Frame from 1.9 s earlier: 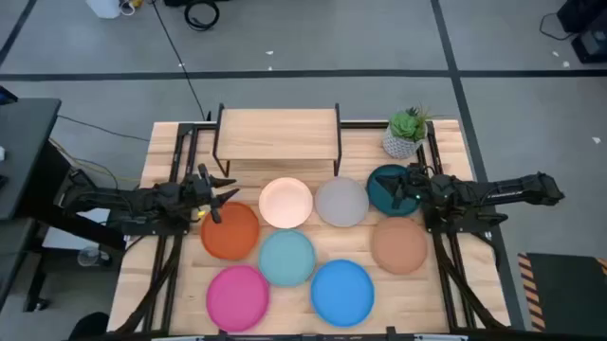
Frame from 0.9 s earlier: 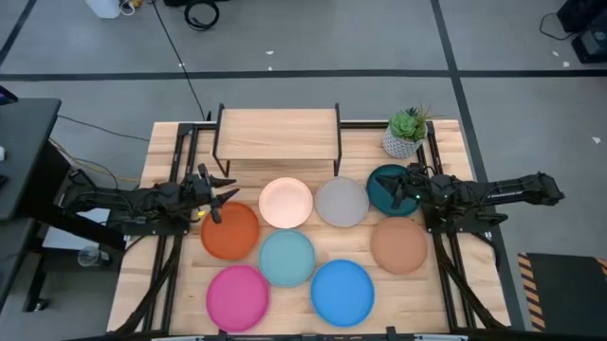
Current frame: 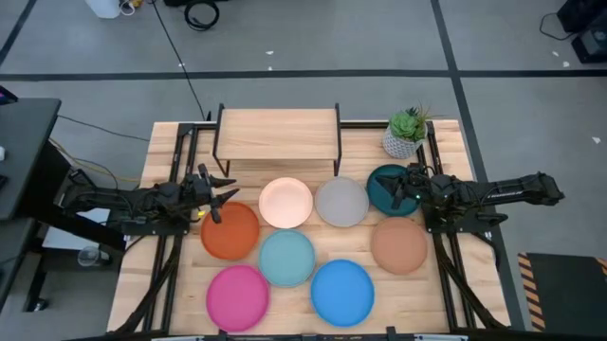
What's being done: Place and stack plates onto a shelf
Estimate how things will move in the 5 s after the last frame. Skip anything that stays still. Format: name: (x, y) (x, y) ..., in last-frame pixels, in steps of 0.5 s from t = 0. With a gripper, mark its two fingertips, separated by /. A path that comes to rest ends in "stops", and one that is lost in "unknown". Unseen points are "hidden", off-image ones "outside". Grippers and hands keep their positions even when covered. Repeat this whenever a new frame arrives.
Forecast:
dark teal plate: (394, 190) (394, 190) (394, 190) (394, 190) (394, 190) (394, 190) (394, 190) (394, 190) (394, 182) (374, 159) (334, 137)
robot's left gripper: (237, 181)/(239, 189) (236, 181)/(238, 188) (220, 203)/(217, 213) (220, 201)/(218, 211) (237, 200)/(235, 209) (243, 200)/(242, 209) stops
robot's right gripper: (375, 177)/(375, 176) (375, 176)/(376, 175) (374, 180)/(374, 179) (367, 183)/(367, 183) (349, 187)/(349, 187) (359, 196)/(360, 194) (373, 213)/(378, 203) (377, 211)/(380, 205) (382, 208)/(382, 207) (372, 193)/(373, 192) (332, 167)/(332, 167)

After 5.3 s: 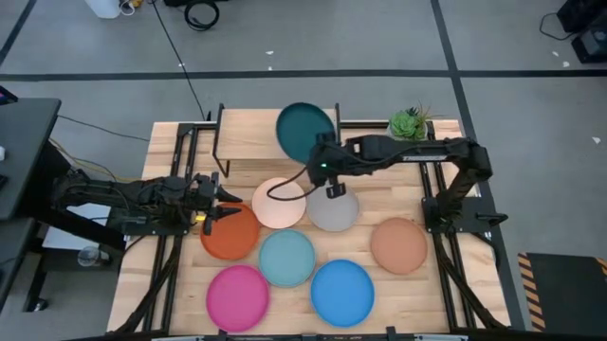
orange plate: (230, 230) (230, 230) (230, 230) (230, 230) (230, 230) (230, 229) (231, 225) (245, 212) (272, 185) (297, 146) (304, 127)
robot's left gripper: (242, 202)/(242, 210) (242, 204)/(241, 212) (238, 203)/(237, 212) (240, 234)/(239, 242) (248, 249)/(249, 257) (251, 245)/(253, 253) (243, 246)/(245, 252) (240, 245)/(240, 246) (268, 215)/(268, 215) (288, 172)/(288, 173) (298, 150)/(298, 150)
robot's right gripper: (317, 165)/(317, 164) (319, 160)/(318, 158) (319, 160)/(318, 154) (322, 177)/(323, 171) (326, 196)/(327, 190) (337, 204)/(338, 199) (336, 208)/(338, 202) (339, 208)/(340, 202) (345, 218)/(347, 214) stops

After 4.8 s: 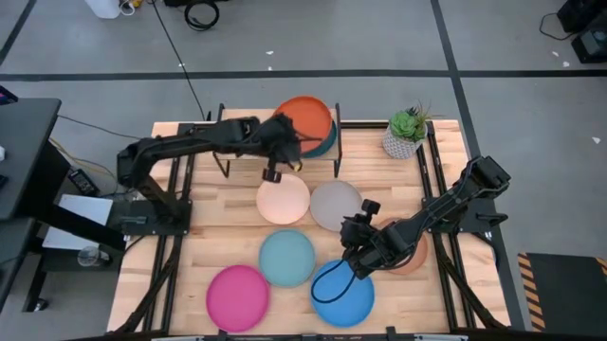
pale pink plate: (283, 199) (283, 199) (283, 199) (283, 199) (283, 199) (283, 199) (267, 194) (269, 185) (242, 130) (243, 129) (250, 131)
robot's left gripper: (293, 153)/(293, 153) (299, 155)/(299, 156) (301, 147)/(299, 156) (275, 216)/(271, 224) (266, 218)/(262, 225) (262, 211)/(258, 218) (255, 217)/(254, 217) (256, 212)/(255, 213) (238, 163)/(238, 163) (243, 153)/(243, 154) (251, 156)/(251, 156)

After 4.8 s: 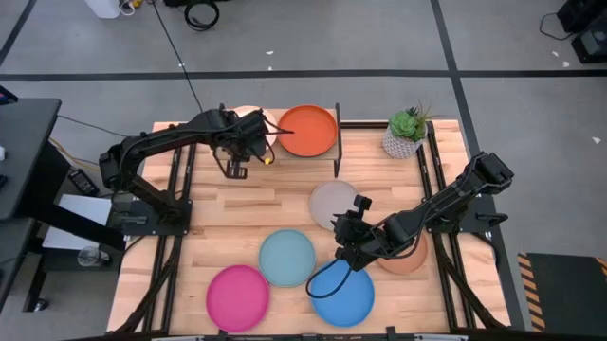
light teal plate: (286, 258) (286, 258) (286, 258) (286, 258) (286, 258) (286, 258) (286, 258) (286, 257) (280, 255) (272, 242) (261, 192)
magenta plate: (238, 298) (238, 298) (238, 298) (238, 298) (238, 298) (238, 299) (238, 299) (238, 299) (223, 301) (212, 302) (212, 301)
robot's left gripper: (248, 155)/(248, 156) (251, 156)/(251, 157) (249, 148)/(249, 157) (262, 221)/(259, 230) (243, 258)/(242, 267) (239, 264)/(238, 272) (246, 261)/(245, 269) (258, 242)/(262, 250) (264, 236)/(264, 237) (268, 223)/(268, 224) (246, 157)/(246, 157)

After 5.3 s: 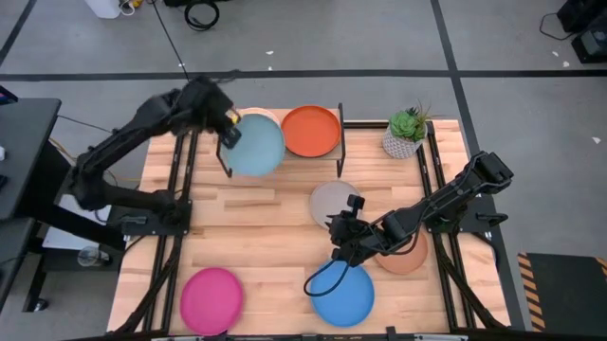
light teal plate: (252, 145) (250, 130) stops
magenta plate: (212, 301) (212, 301) (212, 301) (212, 301) (212, 301) (212, 301) (214, 305) (235, 290) (275, 225) (304, 139) (309, 126)
robot's left gripper: (234, 123)/(234, 123) (232, 105)/(232, 105) (236, 112)/(236, 112) (242, 103)/(247, 111) (242, 206)/(240, 215) (235, 260)/(233, 270) (232, 270)/(230, 279) (235, 273)/(234, 274) (272, 187)/(272, 188) (283, 120)/(284, 120) (286, 113)/(287, 114)

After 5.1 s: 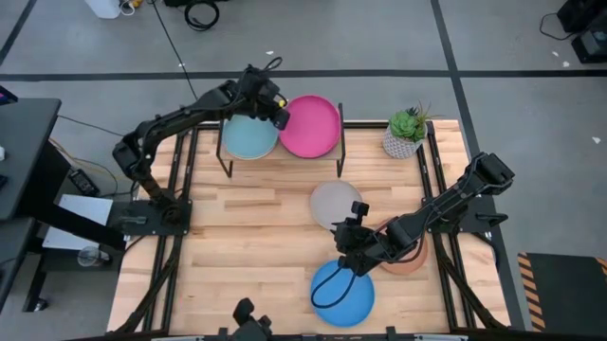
gray plate: (337, 206) (337, 206) (337, 206) (337, 206) (337, 206) (312, 197) (285, 171) (257, 135) (249, 129) stops
robot's left gripper: (285, 113)/(287, 114) (297, 130)/(297, 140) (307, 203)/(302, 212) (318, 217)/(312, 225) (318, 215)/(313, 221) (296, 229)/(296, 230) (273, 206)/(272, 206) (252, 154)/(252, 155) (254, 142)/(255, 148) (271, 163)/(270, 173) (292, 236)/(287, 244)
robot's right gripper: (331, 230)/(333, 224) (333, 228)/(334, 222) (347, 213)/(350, 208) (346, 211)/(348, 205) (345, 210)/(348, 205) (344, 211)/(346, 205) (344, 210)/(346, 205) (341, 212)/(343, 206) (341, 213)/(343, 207) (341, 213)/(342, 208) (345, 221)/(346, 216)

